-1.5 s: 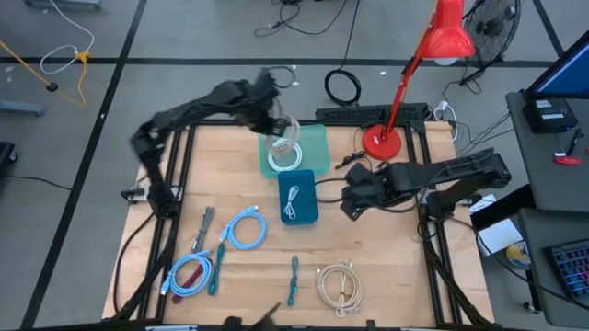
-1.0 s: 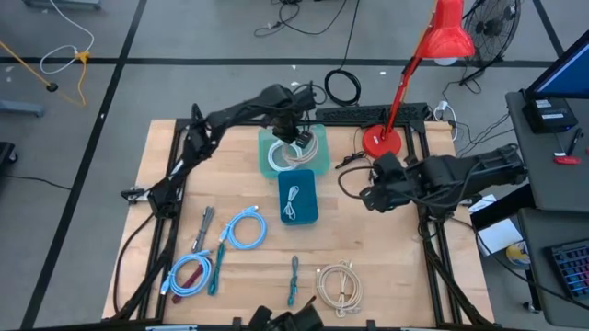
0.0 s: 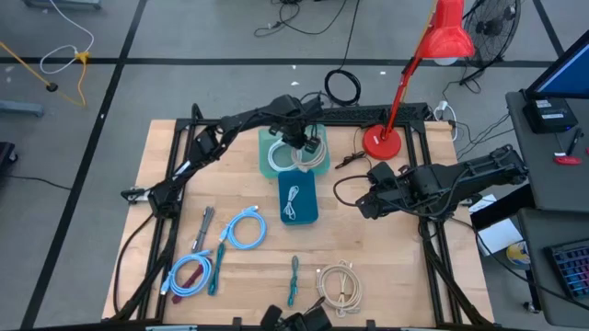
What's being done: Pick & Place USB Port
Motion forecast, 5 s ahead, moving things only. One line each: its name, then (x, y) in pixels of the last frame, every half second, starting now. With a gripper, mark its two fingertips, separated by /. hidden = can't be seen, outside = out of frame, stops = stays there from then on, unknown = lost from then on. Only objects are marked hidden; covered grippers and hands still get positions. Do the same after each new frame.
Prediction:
robot's left gripper: (294, 147)/(296, 147) (291, 139)/(300, 143) (303, 152)/(303, 152) (307, 160)/(307, 160) (305, 165)/(306, 165) (289, 165)/(289, 165) (269, 193)/(270, 193) (243, 212)/(244, 213) (232, 208)/(240, 215) (234, 213)/(242, 222) (257, 221)/(263, 232)
robot's right gripper: (372, 186)/(372, 186) (372, 186)/(372, 186) (370, 186)/(371, 186) (371, 184)/(371, 184) (370, 184)/(370, 184) (371, 186)/(371, 186) (367, 191)/(367, 191) (360, 191)/(360, 190) (357, 190)/(357, 190) (356, 191)/(356, 191) (347, 258)/(348, 255)

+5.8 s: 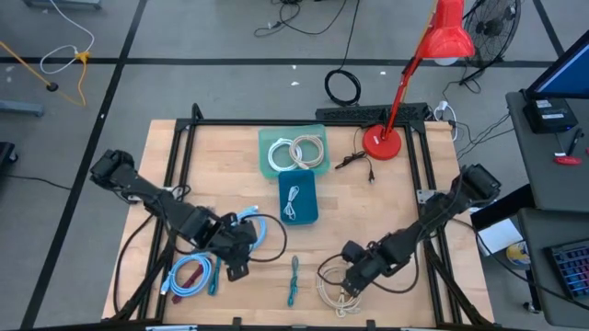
large beige coiled cable: (339, 288) (339, 288) (340, 288) (334, 255) (323, 198) (320, 172) (318, 154) (316, 135) (315, 140) (314, 147) (316, 155)
robot's left gripper: (248, 245)/(251, 259) (245, 246)/(248, 260) (245, 245)/(248, 260) (244, 236)/(250, 249) (265, 185)/(275, 189) (293, 141)/(300, 142) (290, 134)/(303, 136) (293, 129)/(305, 132) (293, 133)/(306, 137) (297, 143)/(308, 149) (293, 154)/(304, 161)
robot's right gripper: (349, 280)/(356, 272) (352, 281)/(360, 273) (355, 282)/(359, 279) (351, 260)/(352, 259) (339, 193)/(341, 193) (335, 144)/(336, 144) (337, 128)/(339, 127) (336, 129)/(338, 129) (335, 132)/(336, 131) (331, 138)/(333, 137) (334, 145)/(335, 144)

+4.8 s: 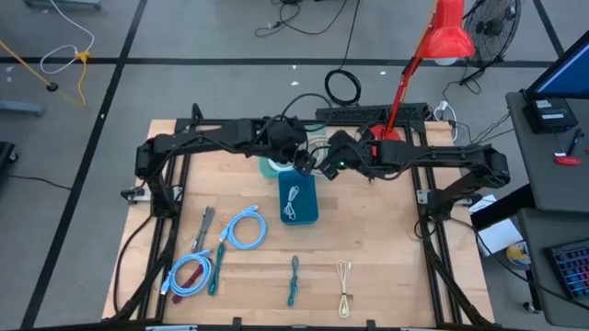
large beige coiled cable: (315, 154) (318, 156) (321, 152) (322, 150) (324, 147) (296, 145) (289, 147) (282, 149) stops
robot's left gripper: (299, 151)/(310, 159) (293, 151)/(305, 158) (304, 149)/(315, 156) (308, 148)/(313, 152) (312, 149)/(312, 149) (277, 141)/(278, 141) (278, 142)/(278, 142) (266, 147)/(266, 147) (261, 146)/(264, 147) (266, 131)/(274, 133) (262, 153)/(268, 159)
robot's right gripper: (331, 144)/(333, 143) (334, 145)/(336, 144) (338, 142)/(339, 141) (340, 142)/(341, 140) (340, 140)/(341, 139) (326, 145)/(335, 138) (327, 160)/(332, 151) (332, 170)/(336, 161) (332, 169)/(336, 160) (332, 168)/(337, 159) (336, 172)/(341, 163)

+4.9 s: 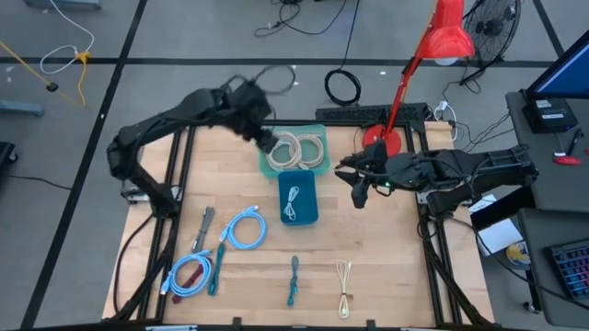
gray bundled cable: (203, 229) (203, 229) (203, 229) (203, 229) (203, 230) (218, 225) (256, 210) (294, 196) (298, 199) stops
robot's left gripper: (268, 138)/(274, 143) (241, 197)/(247, 207) (208, 224)/(216, 231) (195, 223)/(204, 226) (199, 221)/(207, 225) (200, 226)/(201, 227) (250, 203)/(251, 203) (300, 188)/(301, 188) (303, 191)/(304, 191) stops
robot's right gripper: (335, 171)/(340, 162) (338, 173)/(343, 165) (331, 189)/(337, 184) (324, 200)/(328, 195) (325, 206)/(329, 200) (326, 209)/(330, 203) (326, 208)/(330, 202) (350, 195)/(355, 192) (357, 190)/(359, 189) stops

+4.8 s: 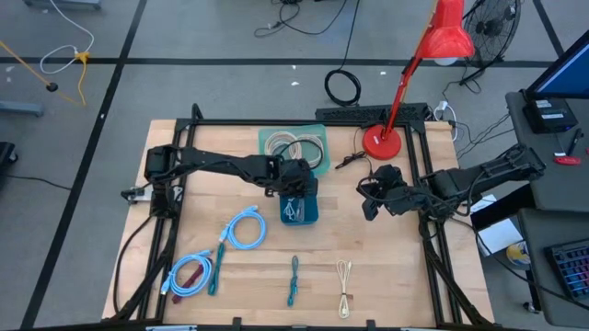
robot's left gripper: (301, 194)/(306, 194) (309, 189)/(316, 190) (255, 235)/(262, 239) (215, 255)/(225, 258) (225, 248)/(234, 251) (256, 233)/(261, 240) (256, 241)/(260, 249) (254, 245)/(258, 252) stops

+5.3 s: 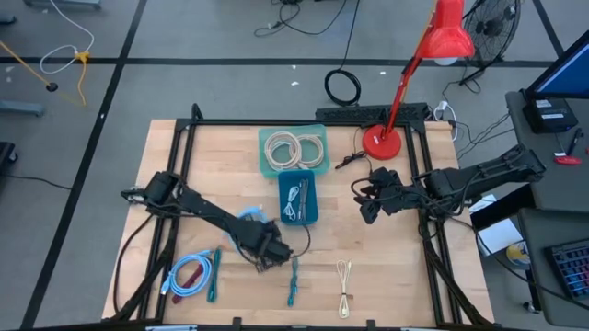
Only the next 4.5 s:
light blue coiled cable: (248, 229) (259, 173) (272, 155) (285, 138) (284, 138) (280, 144) (275, 149) stops
robot's left gripper: (253, 241)/(253, 242) (276, 185)/(277, 186) (303, 148)/(303, 148) (304, 141)/(304, 142) (300, 151)/(300, 152) (296, 158)/(297, 158) (287, 158)/(290, 159) (287, 149)/(291, 151) (281, 149)/(286, 152) (278, 147)/(288, 153)

